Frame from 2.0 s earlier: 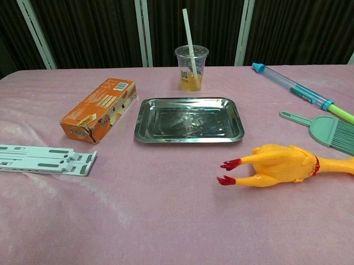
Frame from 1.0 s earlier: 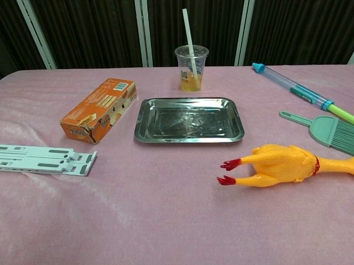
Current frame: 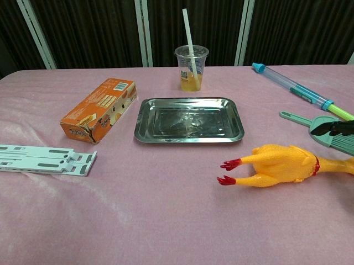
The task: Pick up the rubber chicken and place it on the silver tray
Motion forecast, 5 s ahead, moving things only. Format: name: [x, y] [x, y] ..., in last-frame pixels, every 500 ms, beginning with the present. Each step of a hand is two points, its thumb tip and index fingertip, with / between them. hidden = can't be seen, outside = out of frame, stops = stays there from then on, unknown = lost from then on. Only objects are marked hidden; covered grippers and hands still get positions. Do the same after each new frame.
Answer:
yellow rubber chicken: [295, 165] [295, 165] [295, 166] [289, 164] [277, 156] [259, 140] [242, 124] [236, 128] [230, 128] [228, 128] [226, 126]
left robot hand: outside outside outside outside outside [8, 129]/[59, 57] [100, 126]/[138, 62] [150, 133]/[182, 73] [180, 139]/[206, 82] [203, 135]/[221, 91] [204, 129]/[214, 95]
right robot hand: [353, 170]/[311, 133] [334, 177]/[309, 150] [325, 176]/[309, 155] [317, 173]/[307, 155] [309, 168]/[300, 150] [293, 153]/[285, 135] [275, 139]/[269, 119] [269, 141]/[262, 121] [263, 142]/[256, 121] stops

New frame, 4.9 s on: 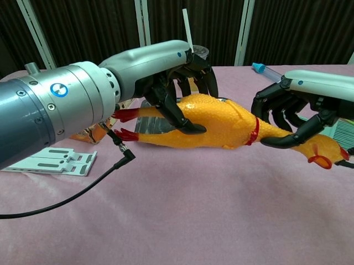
yellow rubber chicken: [227, 126] [221, 124] [215, 124] [230, 138] [232, 135] [226, 129] [225, 130] [226, 130] [228, 128] [232, 127] [233, 117]
left robot hand: [205, 130]/[215, 98] [199, 125]/[212, 84] [193, 123]/[206, 77] [188, 131]/[200, 80] [182, 137]/[195, 82] [184, 141]/[197, 90] [193, 139]/[198, 105] [195, 134]/[202, 98] [192, 131]/[202, 82] [183, 127]/[194, 65] [142, 114]/[157, 43]
right robot hand: [262, 141]/[255, 120] [260, 139]/[253, 118] [258, 141]/[251, 121] [263, 143]/[257, 126] [264, 138]/[259, 122] [261, 134]/[254, 117] [260, 137]/[254, 117] [260, 139]/[255, 119] [262, 139]/[257, 118] [265, 136]/[260, 117] [263, 124]/[260, 107]

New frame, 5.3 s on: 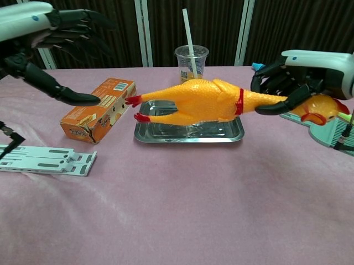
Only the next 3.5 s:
yellow rubber chicken: [228, 103] [212, 78] [212, 88] [212, 99] [207, 101] [203, 110] [200, 116] [200, 116]
left robot hand: [99, 100]/[116, 27] [30, 104]/[48, 34] [21, 105]/[35, 38] [21, 110]/[34, 42] [18, 114]/[30, 46] [15, 115]/[26, 48] [10, 112]/[21, 45] outside
right robot hand: [256, 110]/[254, 94] [236, 83]/[237, 70] [230, 91]/[232, 80] [230, 101]/[232, 91] [224, 104]/[226, 93] [222, 112]/[218, 83] [228, 107]/[221, 69] [277, 81]/[269, 48]

